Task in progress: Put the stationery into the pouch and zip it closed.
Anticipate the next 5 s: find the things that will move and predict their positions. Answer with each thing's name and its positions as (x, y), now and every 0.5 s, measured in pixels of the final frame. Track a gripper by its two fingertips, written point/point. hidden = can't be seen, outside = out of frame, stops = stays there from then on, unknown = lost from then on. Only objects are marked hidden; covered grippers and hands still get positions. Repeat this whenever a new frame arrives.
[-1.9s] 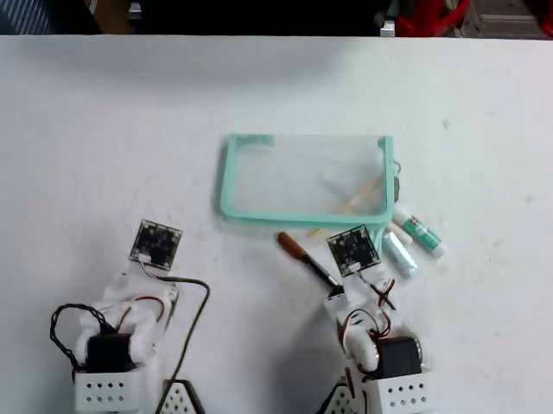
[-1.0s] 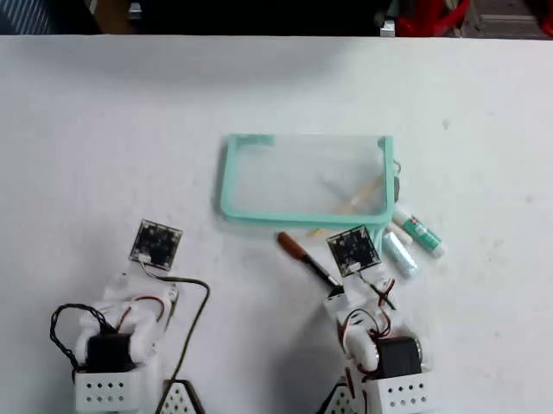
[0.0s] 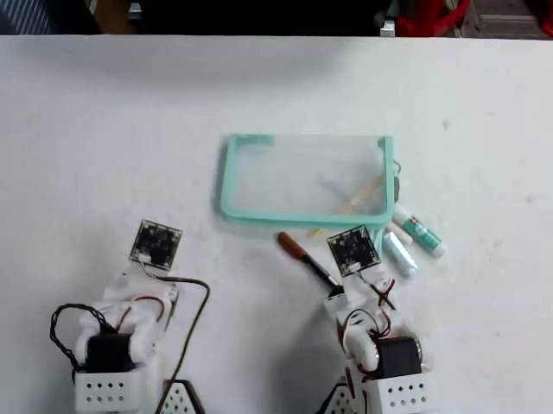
right gripper: (340, 285)/(361, 277) (340, 285)/(361, 277) (340, 285)/(361, 277) (340, 285)/(361, 277) (340, 285)/(361, 277) (340, 285)/(361, 277) (340, 285)/(361, 277) (340, 285)/(361, 277) (340, 285)/(361, 277) (340, 285)/(361, 277) (335, 251)/(358, 242)

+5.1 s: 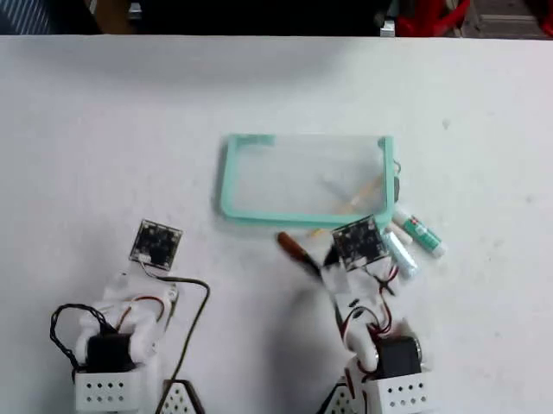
left gripper: (149, 280)/(169, 285) (149, 280)/(169, 285) (149, 280)/(169, 285) (149, 280)/(169, 285) (149, 280)/(169, 285) (149, 280)/(169, 285) (149, 280)/(169, 285) (148, 277)/(169, 282) (143, 261)/(165, 266) (139, 244)/(161, 250) (131, 220)/(151, 225)
right gripper: (334, 244)/(358, 235) (343, 175)/(371, 166) (341, 201)/(367, 192) (345, 203)/(370, 195) (348, 205)/(373, 198) (351, 207)/(376, 201) (356, 207)/(381, 202) (356, 207)/(381, 202) (354, 206)/(380, 200) stops

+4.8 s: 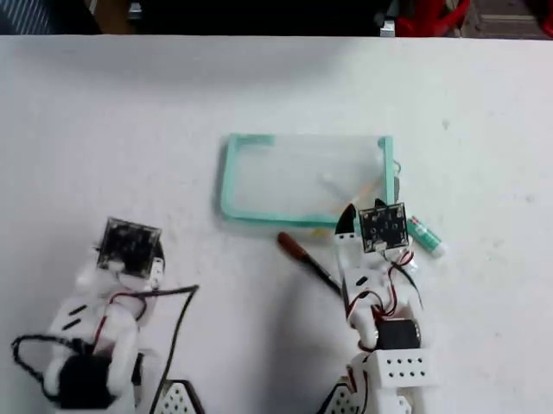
clear pouch with mint trim: (308, 179) (308, 179) (308, 179) (308, 179) (308, 179) (304, 179) (295, 179) (276, 176) (259, 173) (255, 172) (249, 169)
yellow pen: (351, 204) (351, 204) (351, 204) (351, 204) (351, 204) (349, 205) (346, 206) (337, 208) (328, 211) (329, 210) (331, 206)
pastel pink and blue pen: (365, 210) (365, 210) (365, 210) (365, 210) (365, 210) (365, 211) (363, 211) (355, 213) (347, 215) stops
left gripper: (137, 235)/(158, 240) (122, 199)/(141, 203) (134, 176)/(154, 181) (153, 186)/(173, 192) (156, 197)/(176, 201) stops
right gripper: (352, 204)/(378, 198) (352, 202)/(378, 197) (359, 202)/(386, 198) (372, 201)/(399, 200) (390, 193)/(411, 186) (392, 190)/(410, 179) (382, 194)/(400, 182) (368, 193)/(386, 181) (354, 185)/(374, 175) (345, 165)/(367, 161) (337, 158)/(351, 154)

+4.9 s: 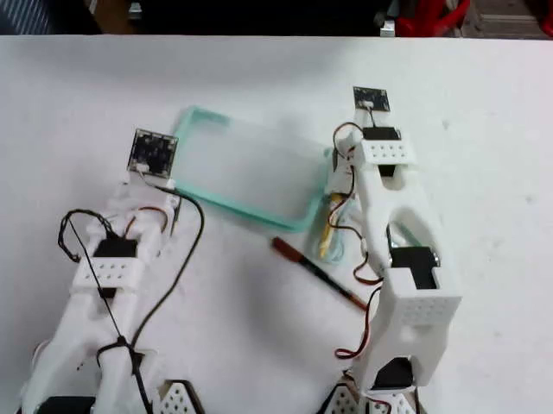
clear pouch with mint trim: (250, 170) (247, 168) (244, 165) (241, 163) (247, 146) (284, 160) (260, 167) (236, 180) (218, 194) (204, 205) (204, 205)
yellow pen: (333, 207) (326, 204) (320, 200) (314, 197) (335, 212) (337, 214) (318, 212) (314, 211) stops
left gripper: (156, 198)/(175, 201) (156, 198)/(175, 201) (156, 198)/(175, 202) (156, 198)/(175, 202) (174, 192)/(208, 203) (184, 205)/(226, 223) (185, 207)/(227, 226) (186, 212)/(236, 234) (187, 217)/(247, 244) (188, 222)/(256, 253) (188, 222)/(256, 253)
right gripper: (338, 160)/(352, 156) (335, 150)/(348, 145) (332, 139)/(344, 134) (329, 129)/(340, 123) (326, 105)/(338, 98) (297, 106)/(311, 98) (249, 95)/(265, 86) (223, 89)/(238, 77) (204, 85)/(216, 70) (199, 102)/(209, 85) (236, 195)/(248, 168)

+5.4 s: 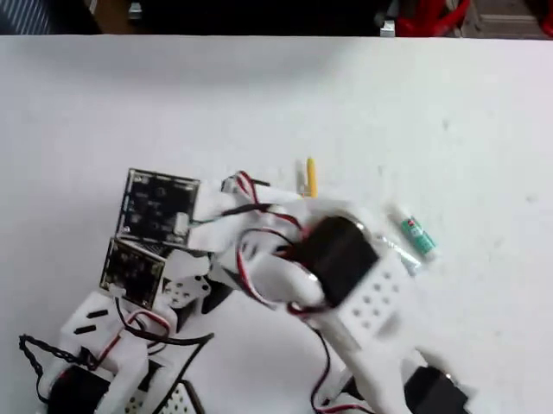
clear pouch with mint trim: hidden hidden (245, 147) (186, 173) (190, 173) (222, 171) (221, 181) (213, 180) (192, 185) (183, 186) (190, 178)
left gripper: (188, 222)/(256, 253) (190, 221)/(256, 253) (192, 221)/(256, 253) (190, 216)/(251, 247) (197, 209)/(225, 226) (197, 206)/(209, 216) (196, 206)/(216, 219) (193, 206)/(232, 225) (183, 199)/(209, 216) (180, 195)/(196, 209) (189, 195)/(199, 206)
right gripper: (210, 223)/(230, 184) (226, 171)/(242, 149) (243, 120)/(255, 114) (180, 143)/(194, 138) (181, 155)/(195, 150) (230, 154)/(244, 150) (232, 158)/(245, 153) (220, 158)/(234, 152) (199, 170)/(213, 163) (189, 183)/(209, 167) (198, 193)/(232, 157)

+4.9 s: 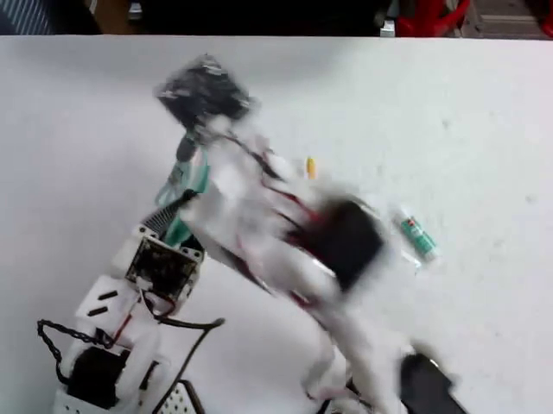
clear pouch with mint trim: (188, 179) (197, 174) (213, 184) (216, 179) (213, 180) (231, 194) (222, 186) (229, 187) (242, 193) (255, 198) (246, 192)
left gripper: (189, 195)/(199, 205) (188, 197)/(200, 207) (204, 200)/(215, 209) (205, 200)/(215, 209) (204, 200)/(214, 209) (216, 206)/(225, 216) (208, 203)/(218, 212) (212, 205)/(221, 214) (220, 210)/(228, 219) (227, 214)/(235, 223) (221, 211)/(230, 220)
right gripper: (182, 204)/(213, 166) (260, 146)/(308, 121) (241, 184)/(269, 152) (230, 154)/(249, 125) (203, 150)/(219, 125) (216, 171)/(224, 151) (216, 148)/(224, 130) (228, 148)/(238, 132) (245, 157)/(255, 144) (262, 166)/(273, 155) (249, 157)/(260, 146)

